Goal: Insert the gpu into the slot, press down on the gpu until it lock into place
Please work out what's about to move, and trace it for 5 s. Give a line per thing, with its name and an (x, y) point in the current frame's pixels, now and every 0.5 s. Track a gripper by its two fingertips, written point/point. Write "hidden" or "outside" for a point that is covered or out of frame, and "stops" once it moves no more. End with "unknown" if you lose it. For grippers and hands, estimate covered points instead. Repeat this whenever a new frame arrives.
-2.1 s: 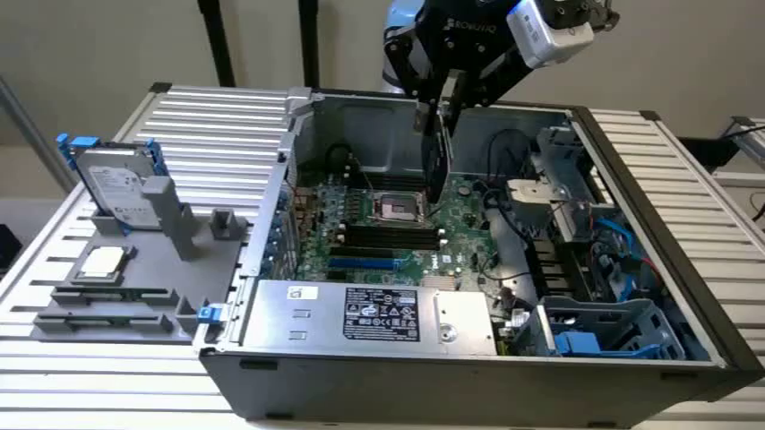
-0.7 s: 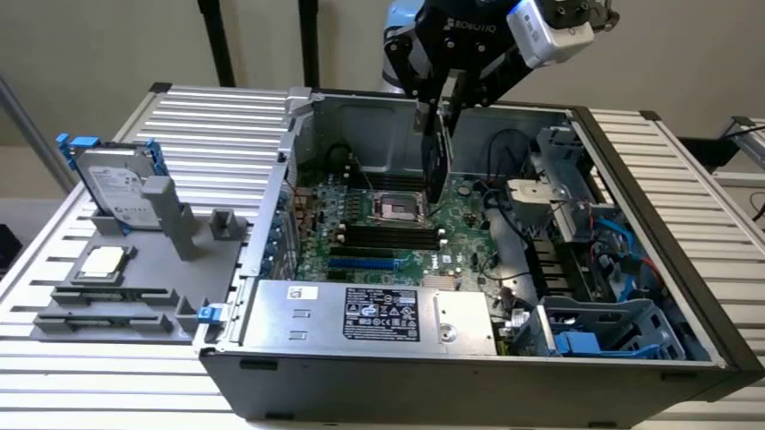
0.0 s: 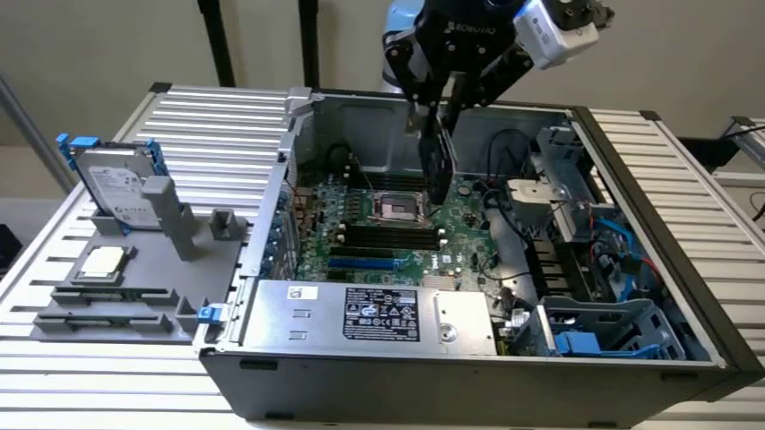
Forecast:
graphics card: (434, 156) (433, 158) (432, 160) (430, 161) (429, 163) (427, 164) (426, 166) (424, 167) (423, 171) (421, 175) (419, 179)
gripper: (441, 131)/(426, 131) (440, 133)/(425, 133) (438, 135)/(424, 136) (437, 137)/(423, 139) (435, 139)/(422, 142) (434, 142)/(422, 145) (432, 145)/(421, 150) (431, 150)/(421, 156) (429, 155)/(420, 161) (428, 160)/(420, 167) (427, 165)/(420, 172)

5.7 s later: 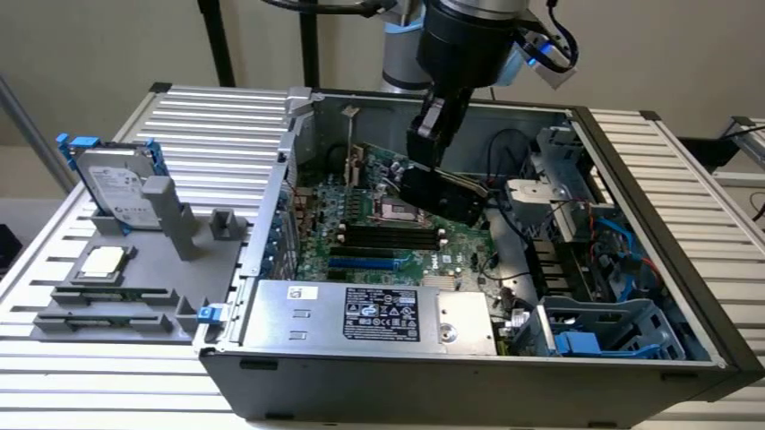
graphics card: (417, 184) (416, 188) (414, 192) (412, 194) (403, 189) (398, 190) (391, 195) (385, 200) (378, 209) (375, 214) (372, 218)
gripper: (426, 171)/(421, 180) (425, 176)/(421, 185) (424, 179)/(421, 188) (422, 178)/(421, 188) (414, 174)/(413, 184) (407, 178)/(406, 188) (405, 182)/(405, 192) (395, 188)/(395, 198) (391, 198)/(390, 208) (383, 204)/(383, 215) (380, 209)/(380, 220)

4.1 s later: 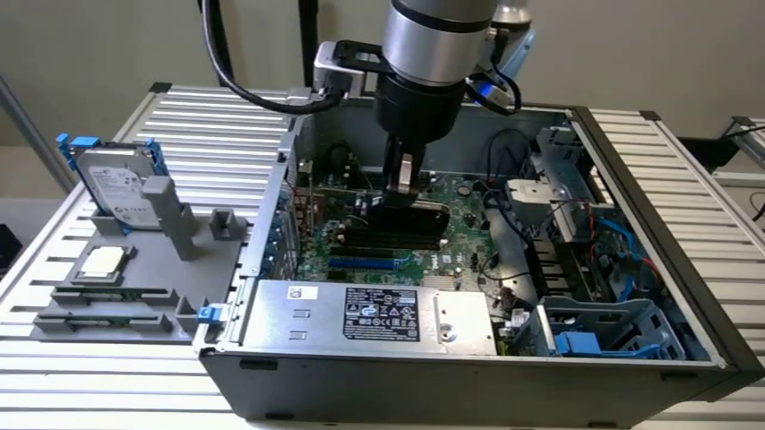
graphics card: (377, 210) (374, 214) (372, 219) (370, 223) (367, 227) (366, 230) (365, 231) (365, 233) stops
gripper: (390, 199)/(389, 210) (383, 205)/(382, 216) (380, 210)/(379, 221) (379, 214)/(378, 225) (376, 217)/(376, 228) (375, 219)/(374, 230) (375, 220)/(374, 230) (374, 222)/(374, 232) (374, 225)/(373, 235) stops

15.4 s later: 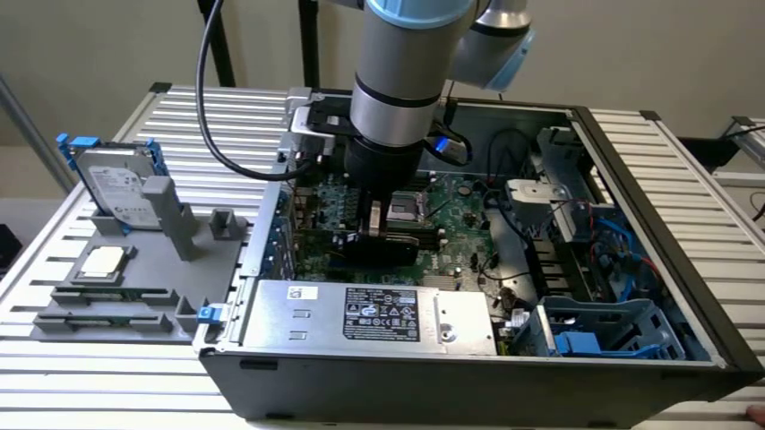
gripper: (364, 235)/(363, 245) (364, 235)/(363, 245) (364, 235)/(363, 245) (364, 235)/(363, 246) (364, 236)/(363, 246) (364, 236)/(363, 246) (363, 236)/(363, 247) (363, 228)/(363, 244) (364, 216)/(363, 232) (364, 218)/(364, 221) (364, 219)/(364, 219)

